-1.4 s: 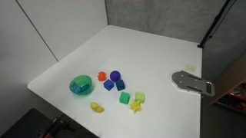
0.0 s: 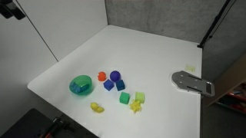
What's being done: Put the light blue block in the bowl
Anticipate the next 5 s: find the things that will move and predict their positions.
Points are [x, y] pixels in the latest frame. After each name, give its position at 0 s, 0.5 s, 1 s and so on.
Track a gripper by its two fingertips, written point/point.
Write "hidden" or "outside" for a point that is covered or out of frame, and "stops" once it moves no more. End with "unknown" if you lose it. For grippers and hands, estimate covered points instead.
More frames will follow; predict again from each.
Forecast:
blue cube: [109, 85] [109, 85] [109, 85] [109, 85] [109, 85] [109, 85] [109, 85] [109, 85] [109, 85] [109, 85] [106, 80]
gripper: [22, 19]/[11, 18] [55, 19]/[43, 16] [81, 33]/[70, 29] [99, 49]/[88, 44] [105, 59]/[94, 54] [110, 68]/[99, 63] [111, 78]/[101, 73] [111, 84]/[103, 78] [112, 86]/[104, 80] [113, 87]/[105, 81] [111, 86]/[106, 83]

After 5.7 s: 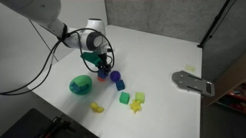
blue cube: [103, 73] [94, 74] [85, 76] [80, 78] [81, 82] [85, 81] [91, 77] [96, 76] stops
translucent green bowl: [81, 85] [81, 85] [81, 85] [81, 85] [81, 85] [83, 84] [88, 81] [93, 79] stops
blue toy figure: [79, 88] [79, 88] [79, 88] [79, 88] [79, 88] [81, 87] [86, 83] [91, 81] stops
gripper: [106, 75]/[101, 73] [96, 71]/[91, 69] [86, 75]/[81, 73] [84, 80]/[79, 78] [85, 84]/[80, 83] [89, 82]/[84, 81] [94, 78]/[90, 77] [100, 76]/[95, 74] [101, 70]/[92, 67] [102, 62]/[92, 58] [99, 52]/[88, 48]

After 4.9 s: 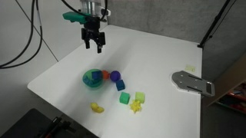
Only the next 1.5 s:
gripper: [99, 53]/[89, 49] [93, 45]/[81, 40] [84, 34]/[71, 28] [83, 18]/[67, 14]

